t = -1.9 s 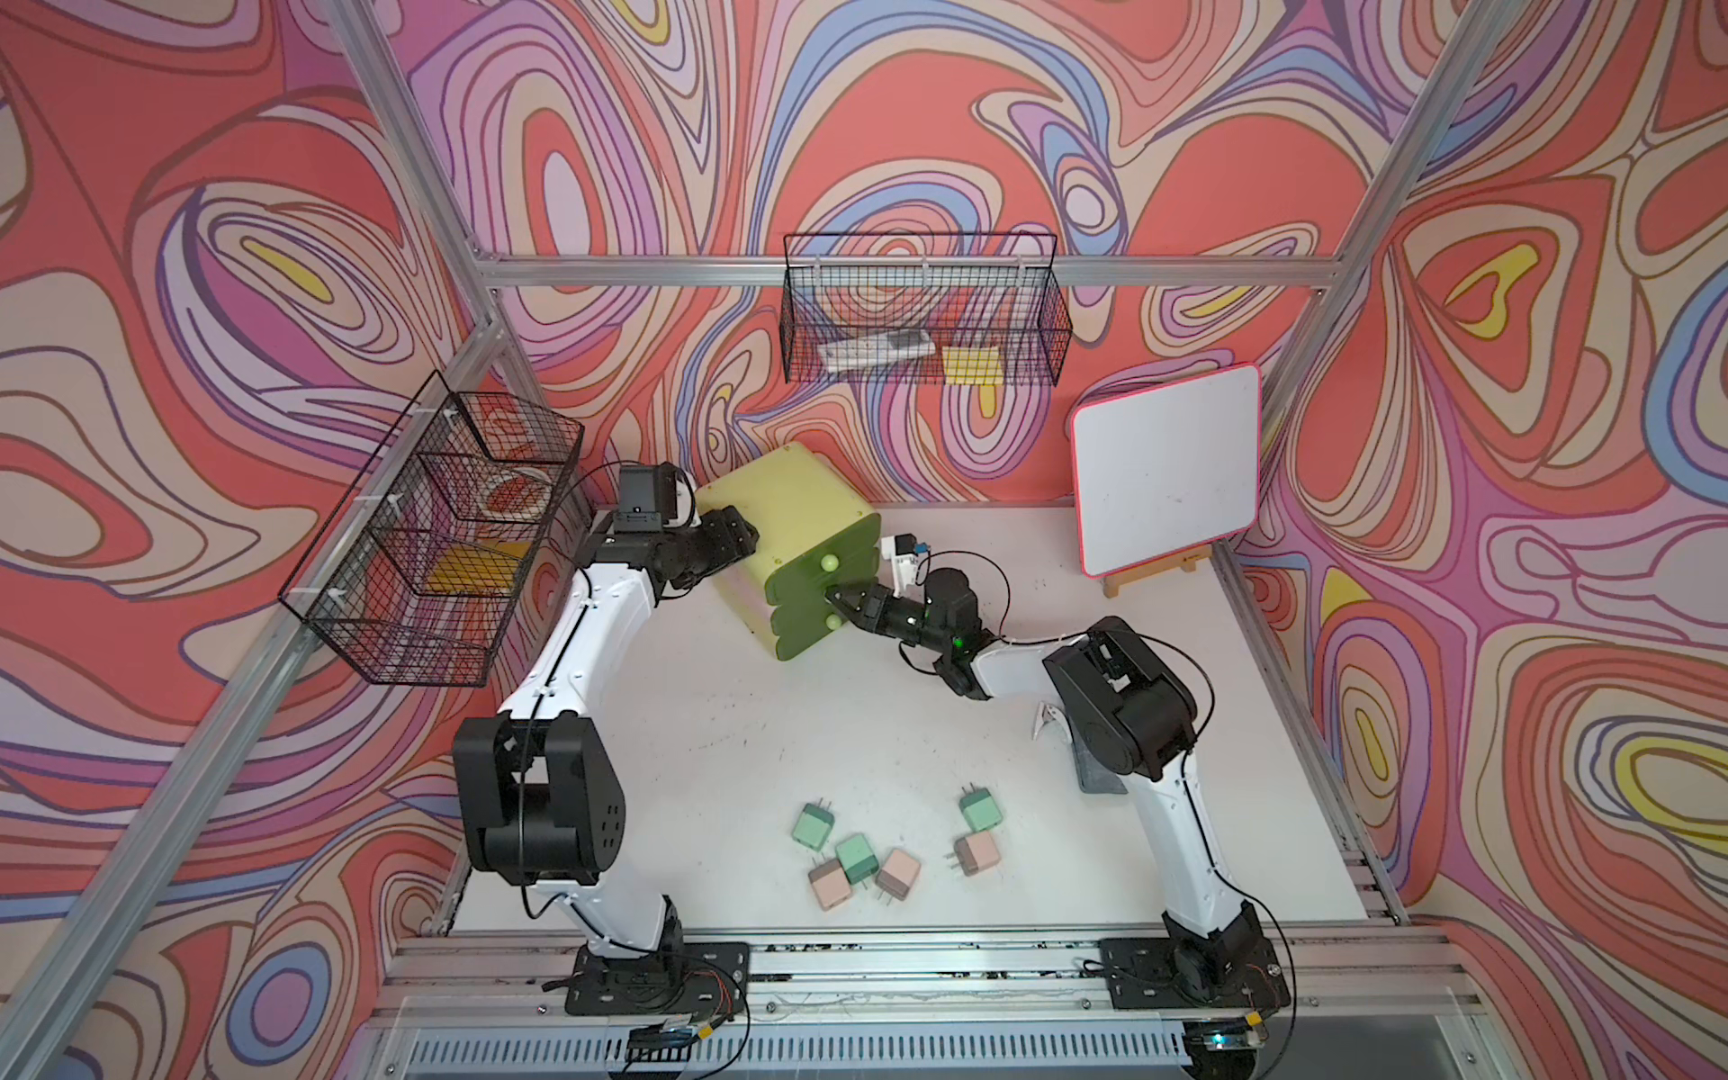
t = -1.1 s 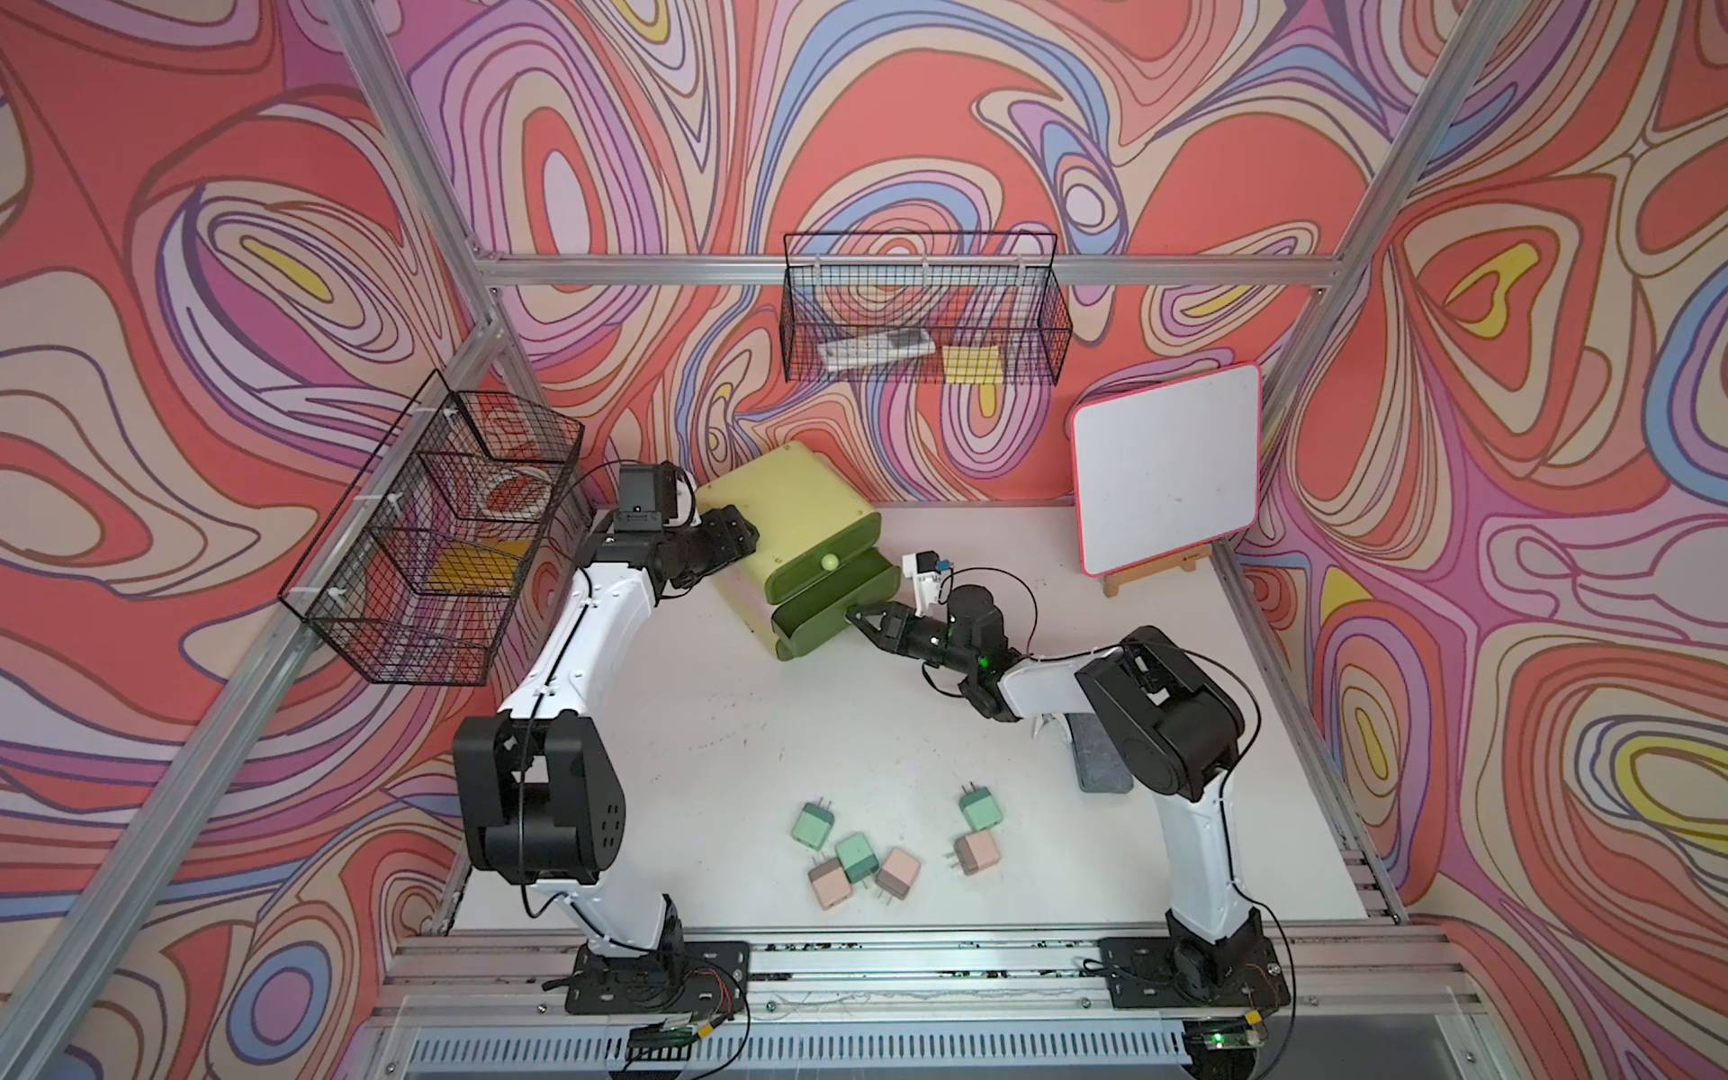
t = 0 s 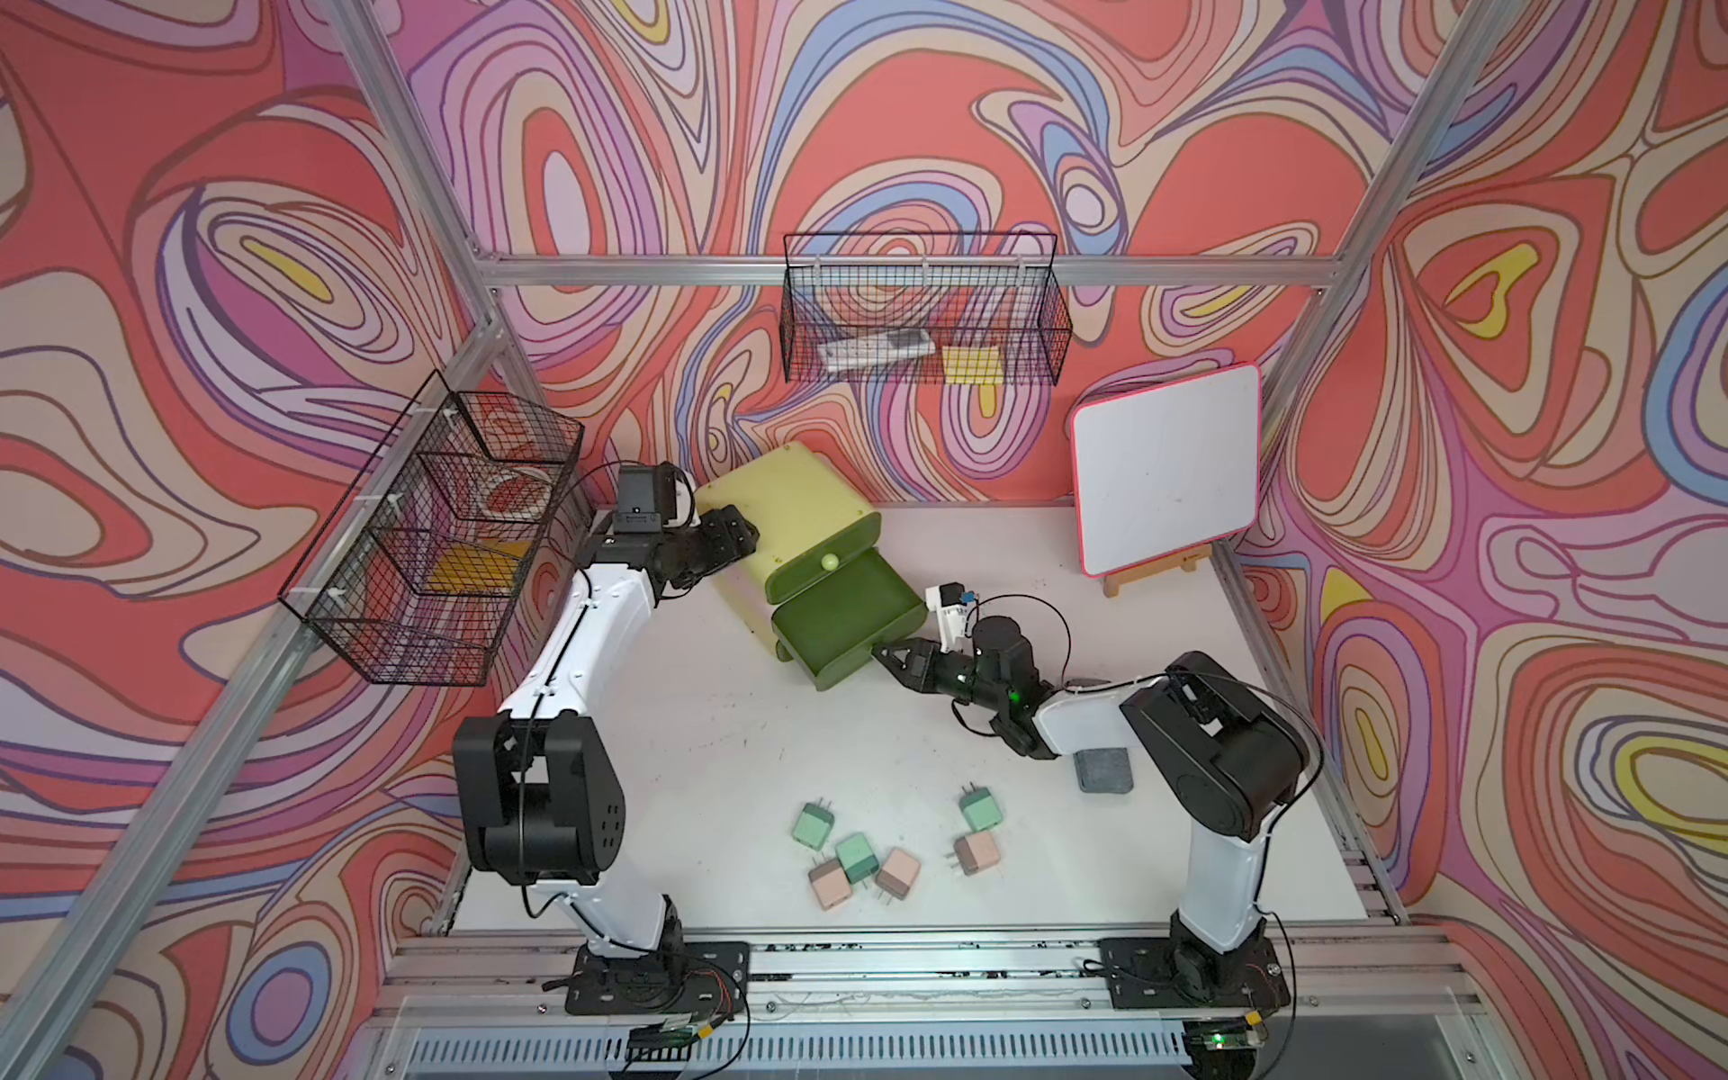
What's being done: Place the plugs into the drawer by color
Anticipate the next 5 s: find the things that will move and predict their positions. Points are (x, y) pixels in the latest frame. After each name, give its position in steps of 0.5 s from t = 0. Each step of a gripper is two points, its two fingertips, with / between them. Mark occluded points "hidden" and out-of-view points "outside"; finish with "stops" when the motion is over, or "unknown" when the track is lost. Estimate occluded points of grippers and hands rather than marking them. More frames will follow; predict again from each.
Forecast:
robot's right gripper: (875, 651)/(883, 652) (875, 625)/(901, 621) (877, 507)/(901, 507) (858, 515)/(875, 515) (875, 543)/(891, 542) (920, 587)/(955, 583) (932, 769)/(977, 752) (957, 808)/(1002, 792) (970, 811)/(1000, 801) (904, 667)/(932, 657) (866, 626)/(893, 615)

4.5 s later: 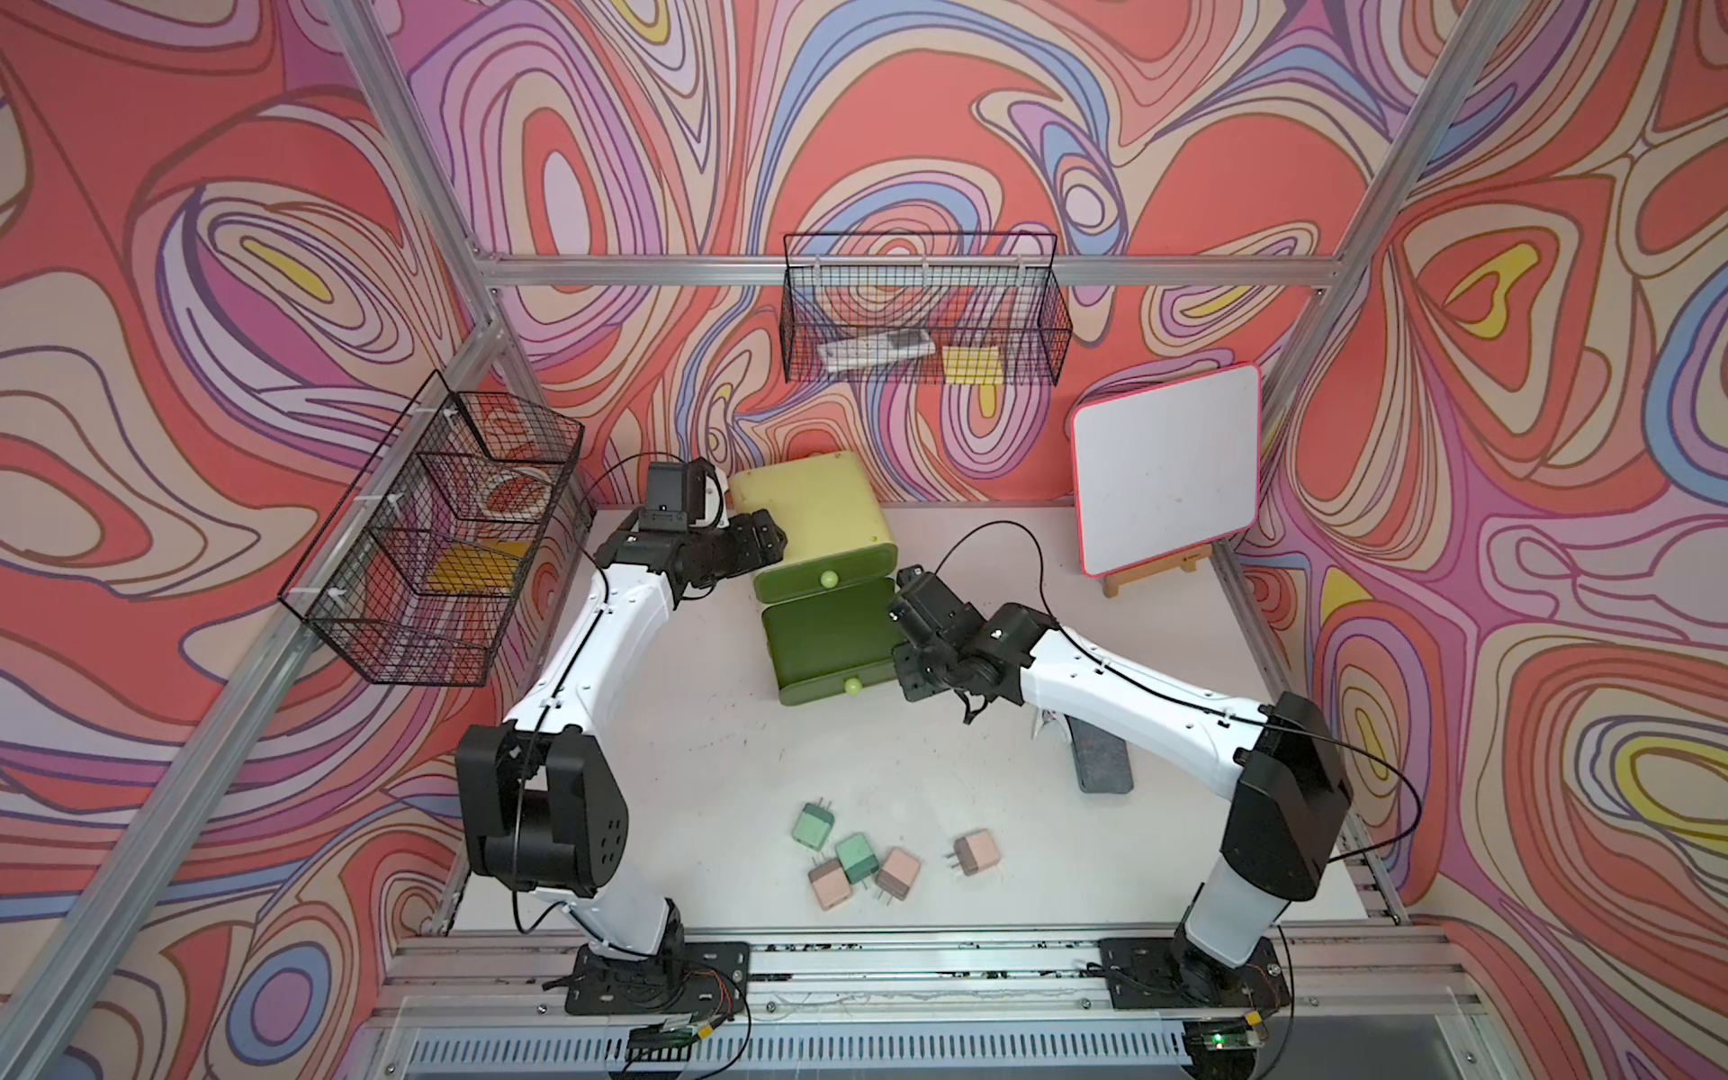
robot's right gripper: (904, 668)/(932, 658) (866, 625)/(893, 615) (867, 640)/(898, 629) (863, 634)/(901, 619) (804, 804)/(833, 771) (803, 839)/(833, 809) (802, 846)/(833, 818) (780, 847)/(817, 811) (789, 854)/(827, 804) (820, 836)/(855, 792) (779, 826)/(820, 793)

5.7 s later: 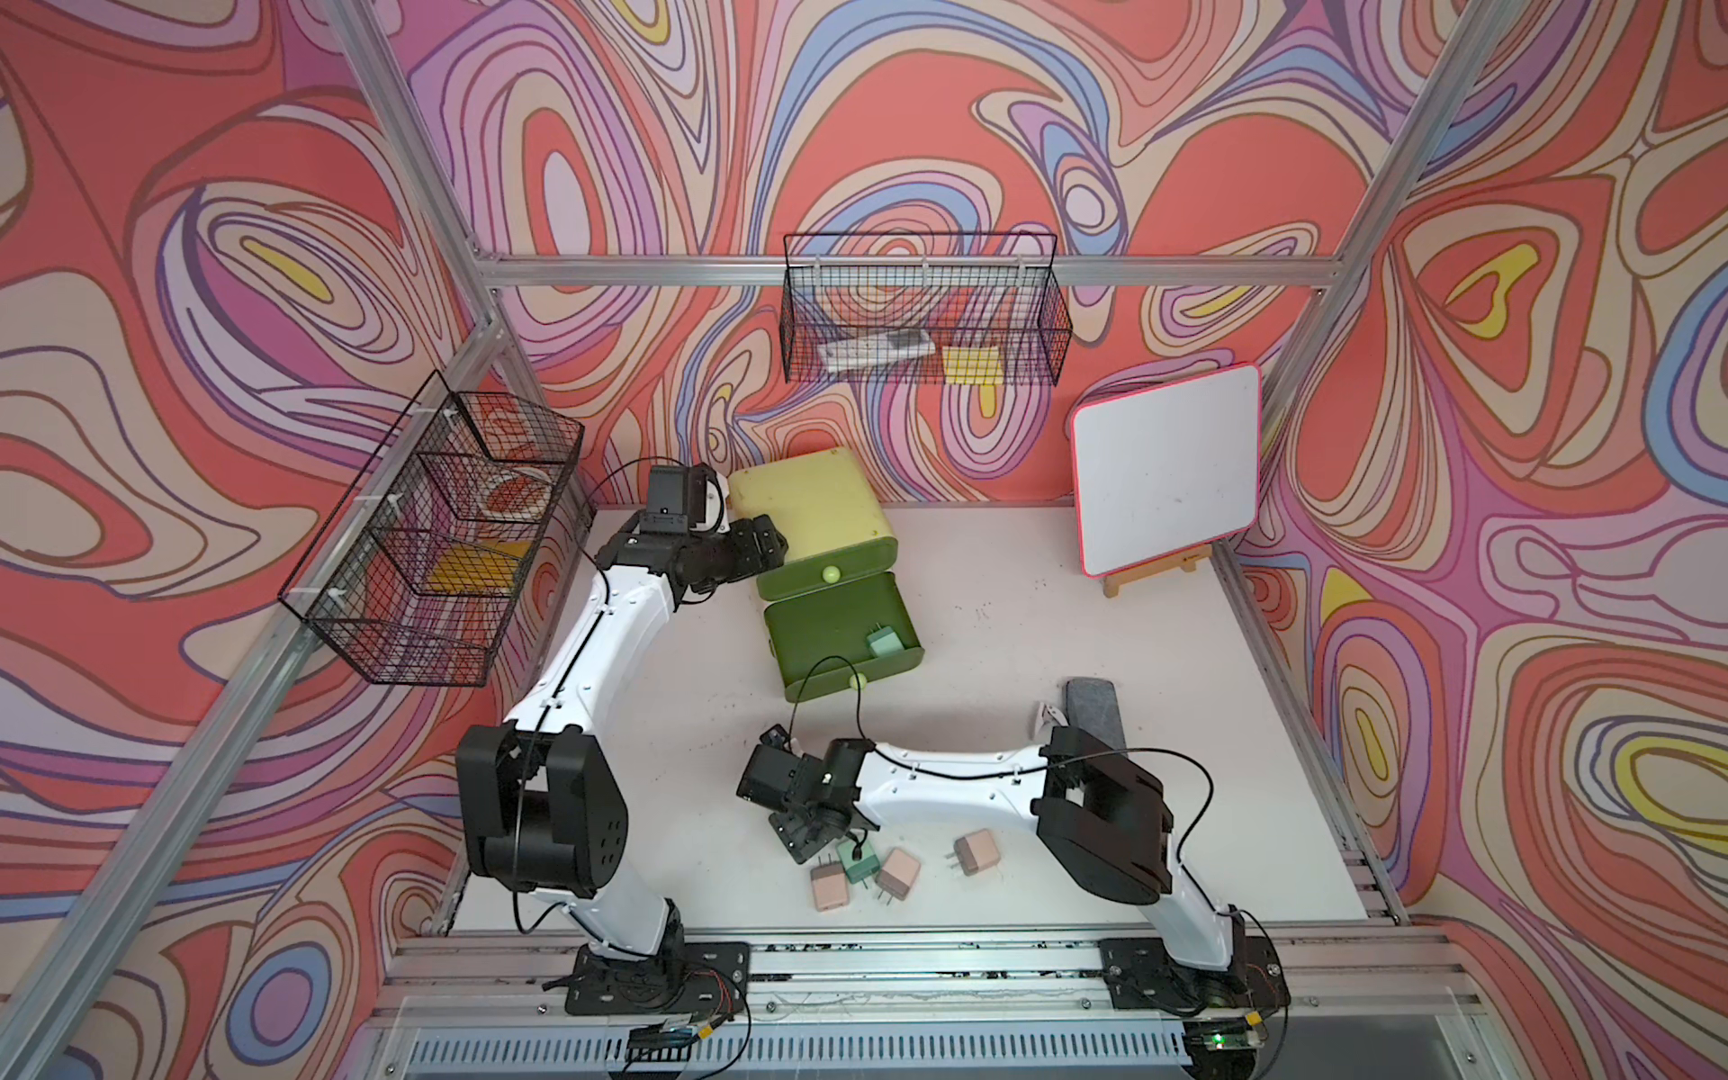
robot's right gripper: (797, 831)/(840, 796) (809, 820)/(834, 800) (797, 645)/(827, 633) (794, 633)/(823, 621) (784, 647)/(811, 637) (774, 663)/(806, 652) (774, 661)/(813, 647) (816, 742)/(849, 710) (846, 870)/(872, 828) (853, 876)/(877, 835) (842, 857)/(862, 827)

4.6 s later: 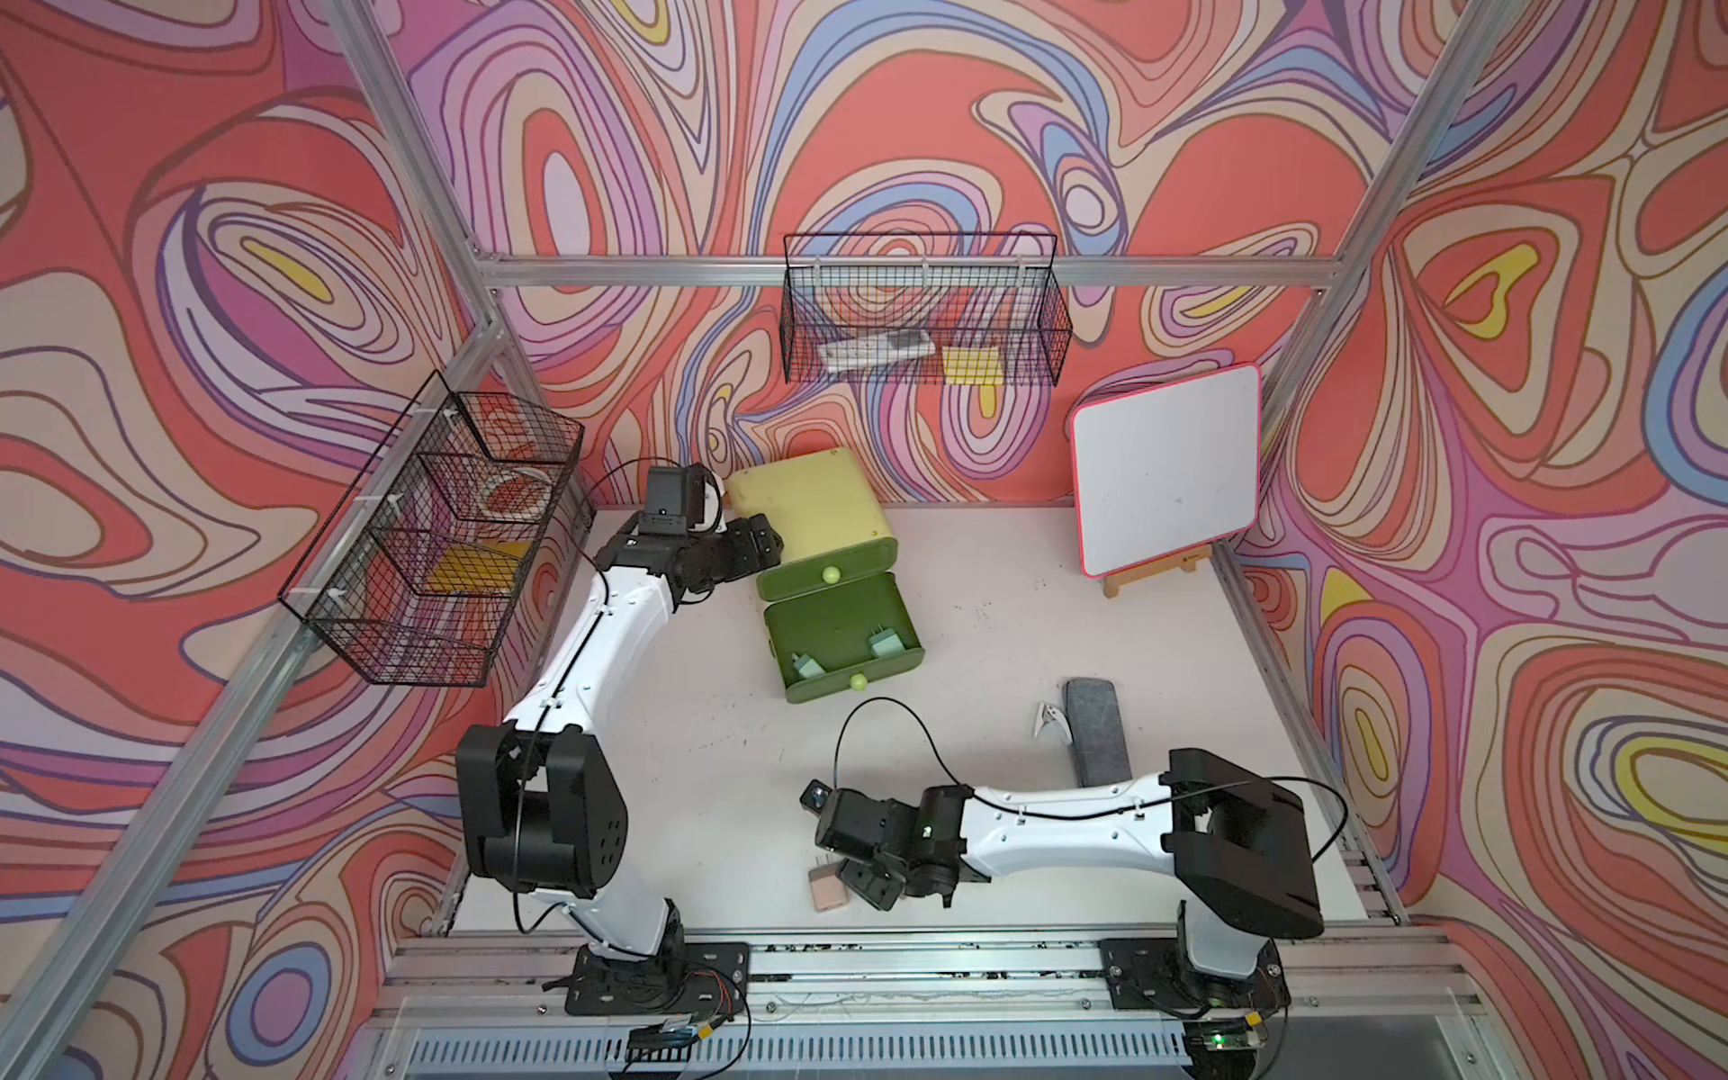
robot's left gripper: (732, 561)/(781, 542) (732, 561)/(781, 542) (733, 562)/(781, 542) (733, 562)/(782, 542) (733, 562)/(782, 542) (733, 562)/(782, 542) (733, 562)/(782, 542) (734, 562)/(782, 542) (731, 559)/(781, 540) (716, 494)/(770, 478) (722, 503)/(772, 489)
robot's right gripper: (853, 875)/(877, 836) (841, 854)/(860, 824) (858, 836)/(880, 804) (825, 813)/(864, 782) (846, 831)/(883, 801) (857, 812)/(883, 792) (842, 633)/(871, 620) (826, 639)/(853, 627) (818, 638)/(853, 624) (836, 627)/(876, 608) (861, 696)/(891, 678)

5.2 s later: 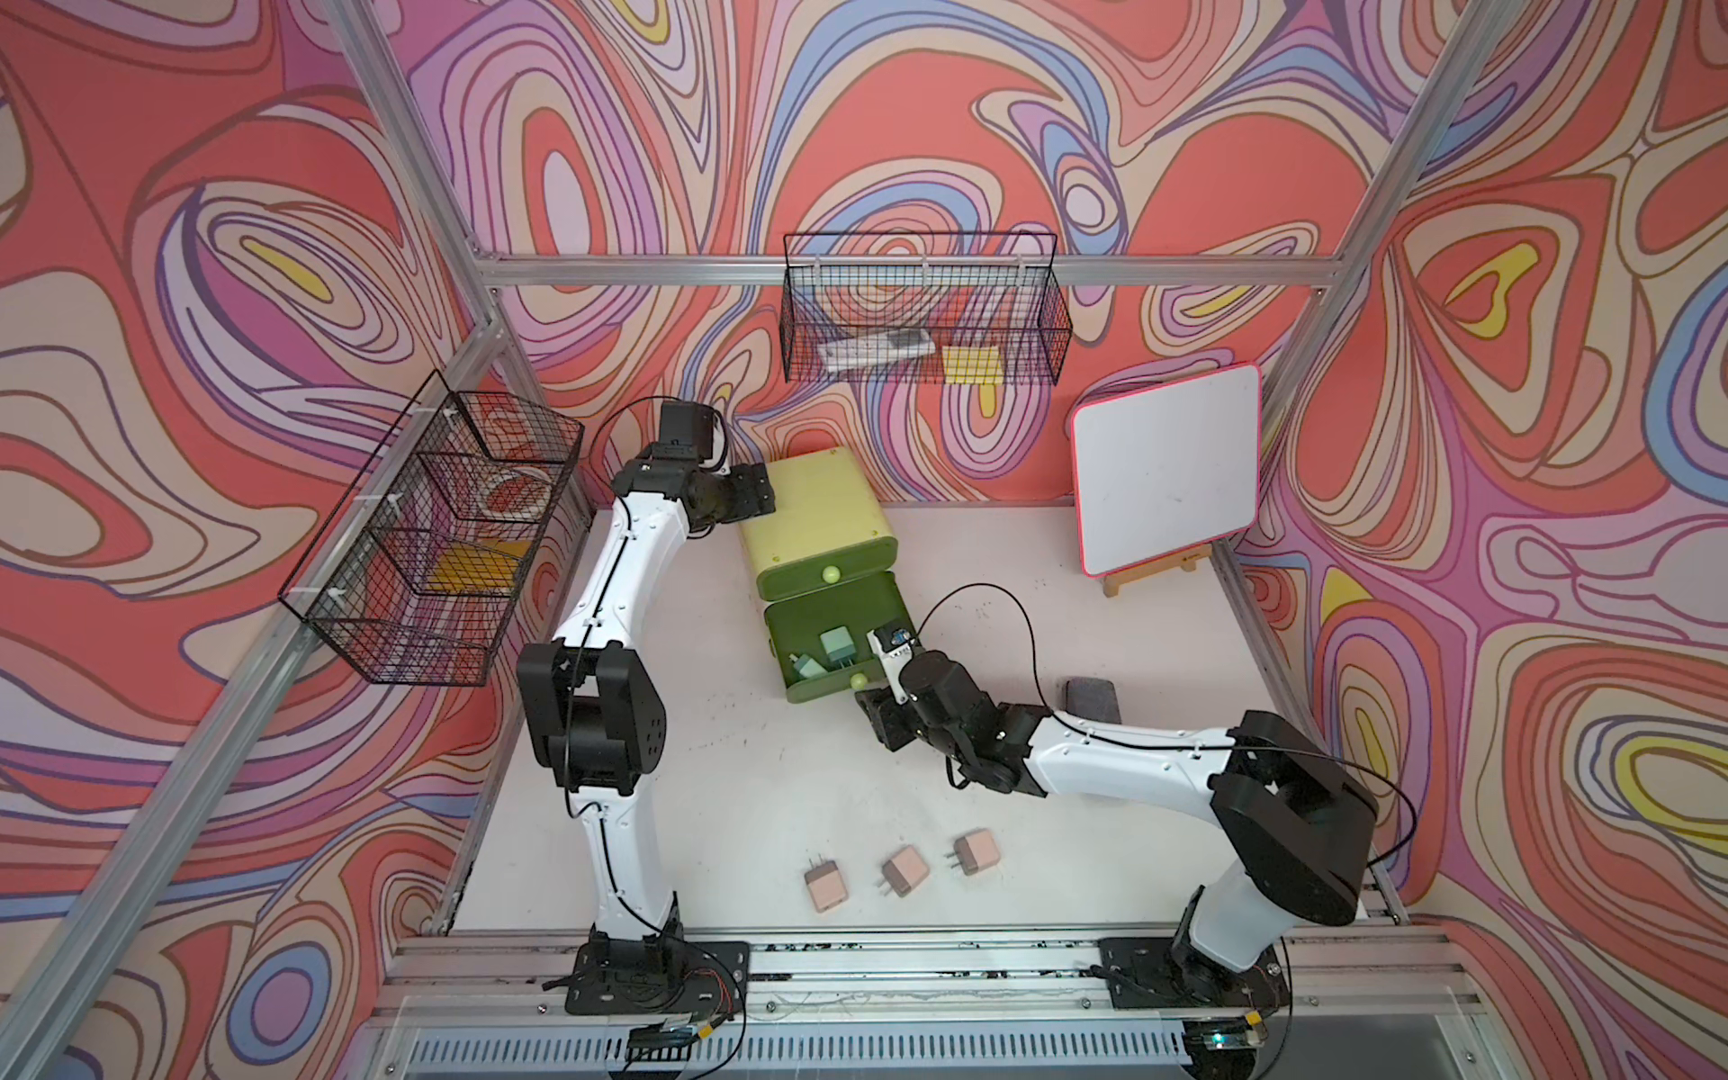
green drawer with knob: (842, 637) (842, 633) (842, 629) (832, 607) (826, 589) (826, 575) (826, 567) (826, 567) (826, 567) (829, 571) (838, 583)
robot's right gripper: (859, 697)/(890, 679) (847, 694)/(877, 681) (834, 674)/(865, 661) (813, 650)/(844, 638) (793, 609)/(823, 600) (798, 599)/(826, 591) (860, 614)/(880, 615) (860, 614)/(870, 619) (847, 610)/(855, 615) (841, 612)/(848, 617) (852, 625)/(858, 629)

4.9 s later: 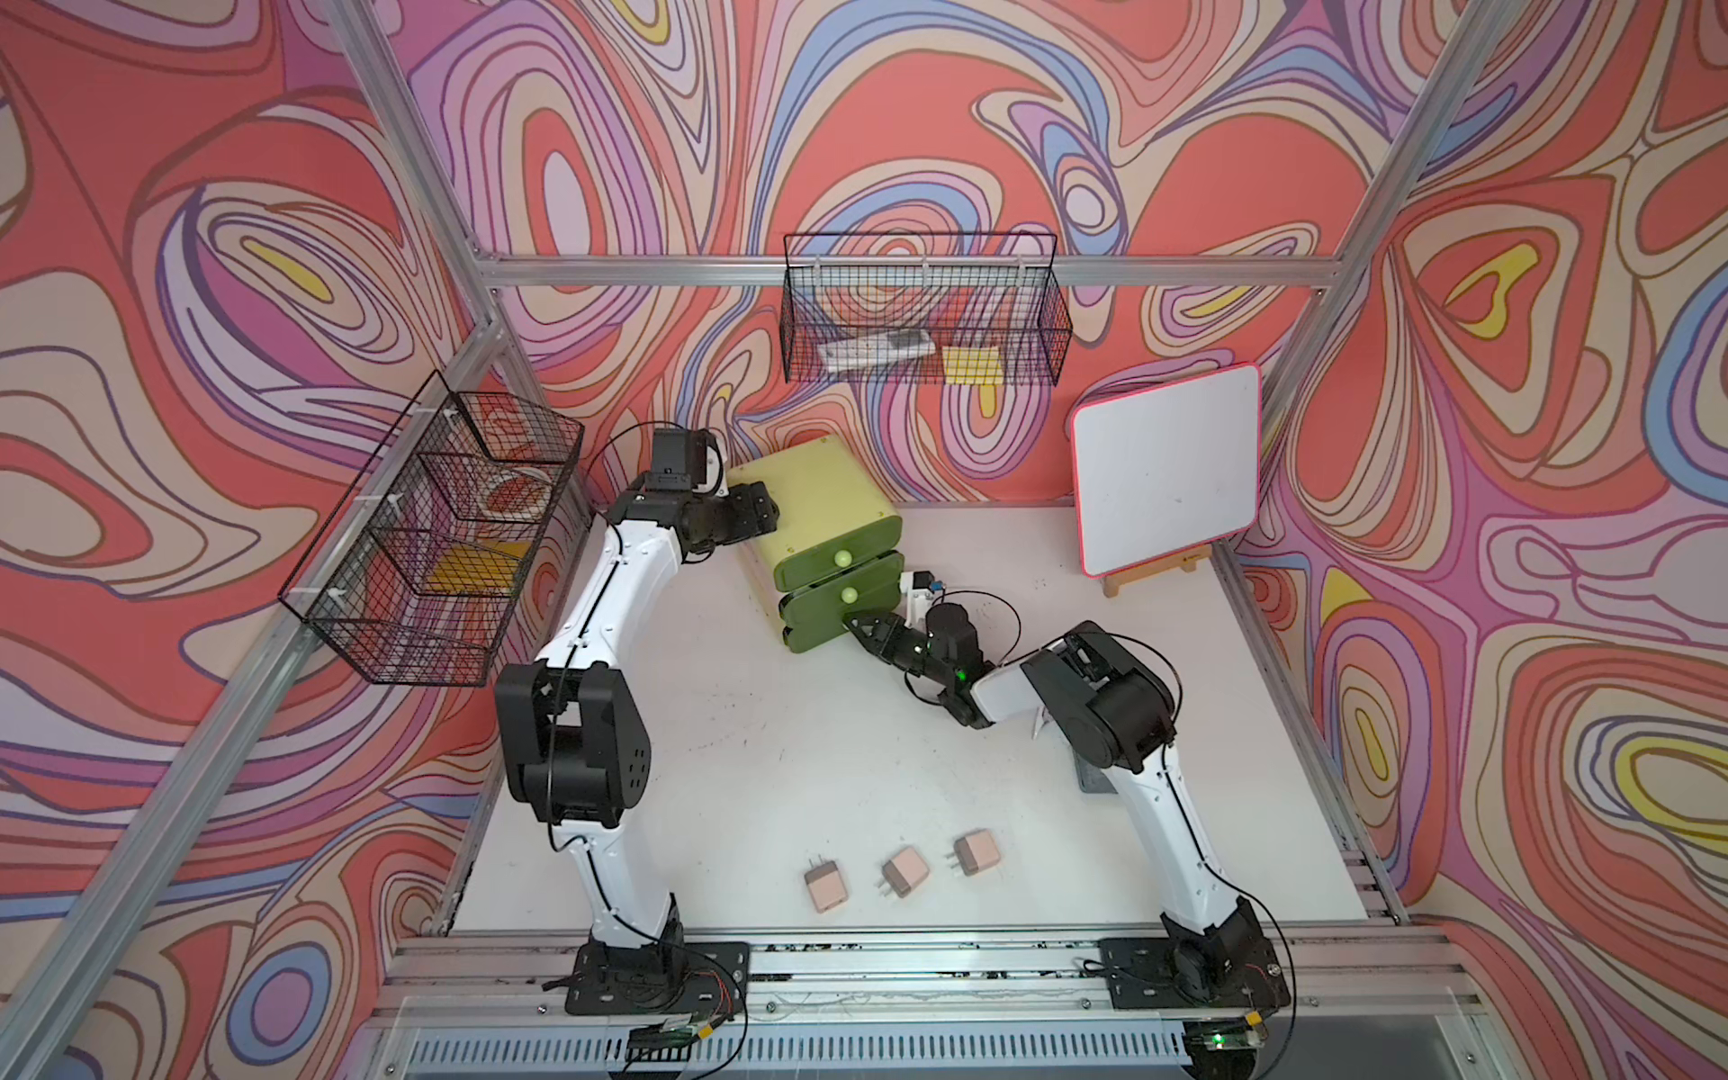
robot's right gripper: (848, 619)/(853, 623) (868, 643)/(875, 647) (881, 650)/(899, 656) (873, 640)/(883, 640) (854, 605)/(862, 604) (842, 589)/(851, 588) (827, 592)/(852, 584) (872, 681)/(888, 629) (861, 660)/(856, 607) (869, 671)/(857, 621) (876, 691)/(862, 641)

